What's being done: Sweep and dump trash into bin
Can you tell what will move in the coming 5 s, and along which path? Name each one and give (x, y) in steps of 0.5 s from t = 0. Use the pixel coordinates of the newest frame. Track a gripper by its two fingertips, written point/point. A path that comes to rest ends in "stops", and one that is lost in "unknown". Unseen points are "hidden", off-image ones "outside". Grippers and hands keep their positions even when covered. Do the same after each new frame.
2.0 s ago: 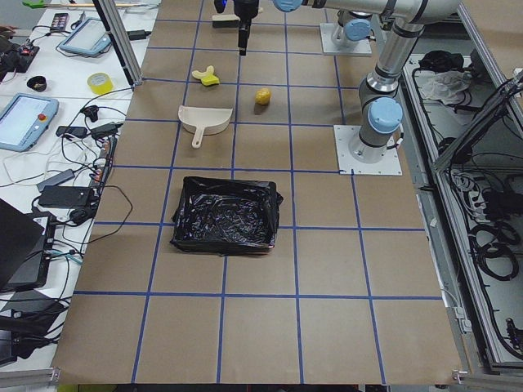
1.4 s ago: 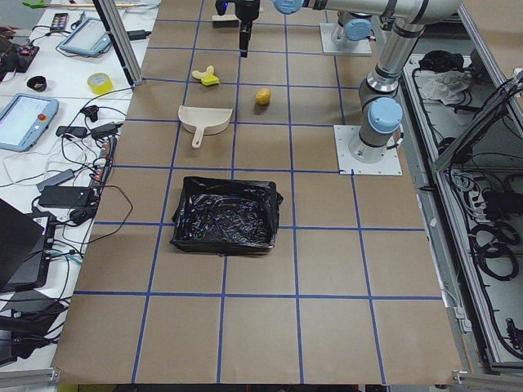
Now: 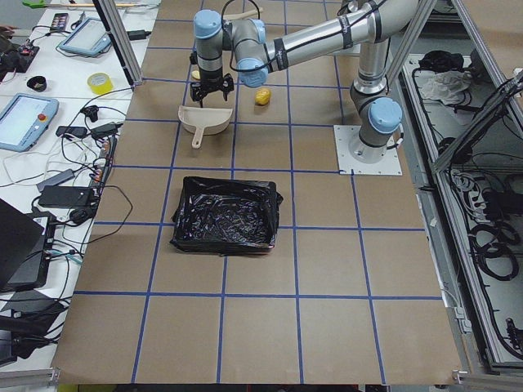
robot's left gripper: (202, 107)/(224, 101) (191, 118)/(214, 116) (190, 128)/(213, 126) (191, 136)/(213, 135) (191, 139)/(213, 139) (192, 137)/(210, 137) (195, 137)/(207, 137) (193, 137)/(208, 137) (191, 138)/(211, 138) (195, 140)/(209, 140) (199, 142)/(207, 142)
robot's right gripper: outside outside outside outside outside outside (241, 9)/outside (246, 15)/(243, 6) (251, 19)/(248, 11) (254, 20)/(252, 14) (254, 19)/(253, 16)

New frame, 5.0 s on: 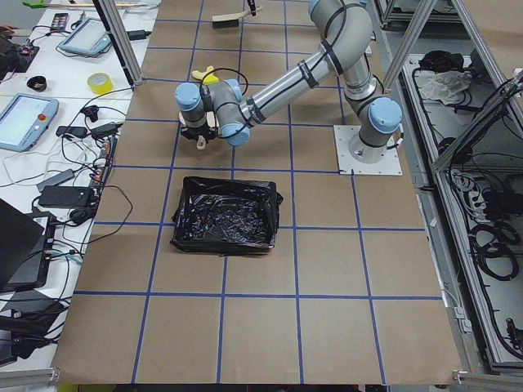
beige dustpan: (203, 122) (204, 121) (205, 120) (206, 118) (207, 118) (207, 118) (207, 118) (207, 117) (216, 120) (234, 120) (252, 119)
hand brush with black bristles: (234, 18) (225, 19) (217, 27) (210, 49) hidden hidden hidden (226, 81) (240, 70) (263, 61) (283, 58)
yellow sponge: (210, 80) (210, 80) (210, 80) hidden hidden hidden hidden hidden hidden hidden (266, 116)
robot's left gripper: (200, 142)/(207, 142) (202, 142)/(209, 141) (202, 138)/(210, 138) (202, 137)/(210, 137) (203, 137)/(210, 137) (202, 137)/(210, 137) (203, 137)/(210, 137) (203, 137)/(210, 137) (208, 140)/(216, 141) (232, 140)/(239, 140) (247, 137)/(255, 137)
robot's right gripper: (254, 19)/(253, 16) (248, 16)/(247, 12) (236, 35)/(236, 31) (231, 56)/(231, 52) (233, 74)/(233, 70) (238, 95)/(239, 91) (241, 112)/(243, 109) (242, 95)/(243, 92) (265, 70)/(266, 66) (295, 63)/(296, 59) (307, 70)/(309, 66)

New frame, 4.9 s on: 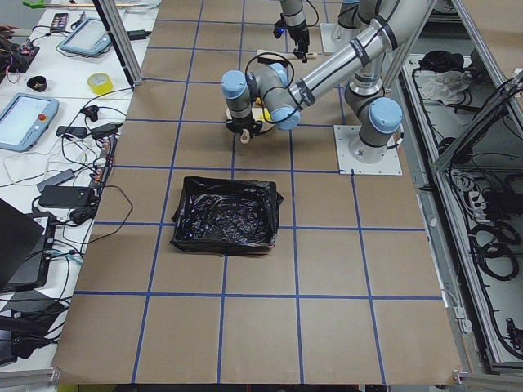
beige dustpan: (252, 118) (253, 121) (254, 124) (255, 126) (255, 126) (254, 126) (253, 127) (245, 137) (237, 147) (230, 158) (236, 185)
hand brush with black bristles: (283, 58) hidden hidden hidden (264, 109) (263, 107) hidden hidden hidden (216, 8) (220, 11)
yellow sponge: (266, 115) (268, 117) (269, 120) (270, 120) (269, 119) (268, 118) (268, 118) hidden hidden hidden (243, 194)
orange bread roll: (262, 96) (261, 99) (260, 102) (251, 109) (239, 115) (238, 116) (237, 117) (228, 129) (220, 140) (212, 152) (218, 181)
robot's left gripper: (246, 136)/(254, 137) (248, 141)/(256, 141) (249, 142)/(256, 142) (249, 141)/(256, 141) (248, 141)/(256, 141) (248, 141)/(255, 141) (248, 142)/(255, 142) (245, 144)/(253, 143) (237, 146)/(245, 144) (246, 177)/(255, 173) (267, 216)/(276, 210)
robot's right gripper: (307, 67)/(308, 64) (306, 80)/(308, 76) (296, 93)/(298, 89) (288, 110)/(289, 106) (287, 117)/(288, 113) (285, 103)/(285, 99) (269, 80)/(270, 75) (242, 45)/(243, 41) (236, 17)/(236, 13) (238, 9)/(238, 6) (242, 15)/(242, 12)

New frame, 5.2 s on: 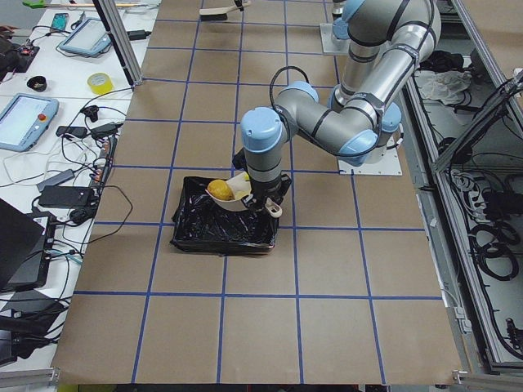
beige dustpan: (238, 194) (248, 212) (247, 200) (238, 167) (228, 134) (220, 115) (212, 109) (210, 110) (210, 113) (209, 115) (210, 117)
yellow sponge: (243, 194) (243, 206) (242, 215) (241, 222) (240, 228) stops
pale curved bread piece: (248, 180) hidden hidden hidden (253, 213) stops
orange bread roll: (220, 190) (218, 205) (218, 211) stops
robot's left gripper: (269, 224)/(279, 219) (264, 234)/(274, 229) (256, 229)/(267, 225) (236, 207)/(248, 205) (208, 144)/(219, 144) (203, 109)/(212, 110) (197, 119)/(205, 120) (200, 130)/(208, 131) (198, 133)/(206, 133) stops
robot's right gripper: (243, 16)/(243, 14) (244, 18)/(244, 15) (244, 19)/(244, 16) (244, 19)/(244, 16) (243, 20)/(243, 13) (235, 12)/(236, 2) outside outside outside stops

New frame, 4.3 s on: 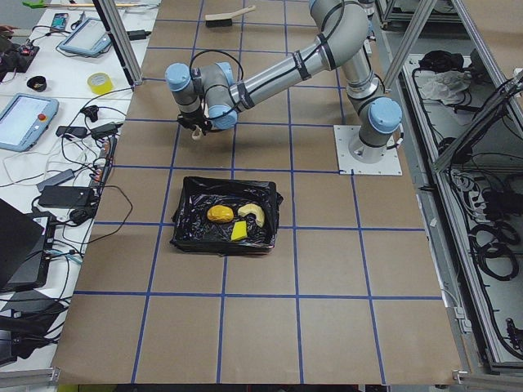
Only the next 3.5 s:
robot's left gripper: (198, 133)/(206, 134) (200, 134)/(207, 135) (201, 135)/(209, 135) (200, 134)/(209, 134) (192, 128)/(212, 129) (197, 110)/(220, 107) (215, 82)/(234, 70) (239, 64)/(250, 48)

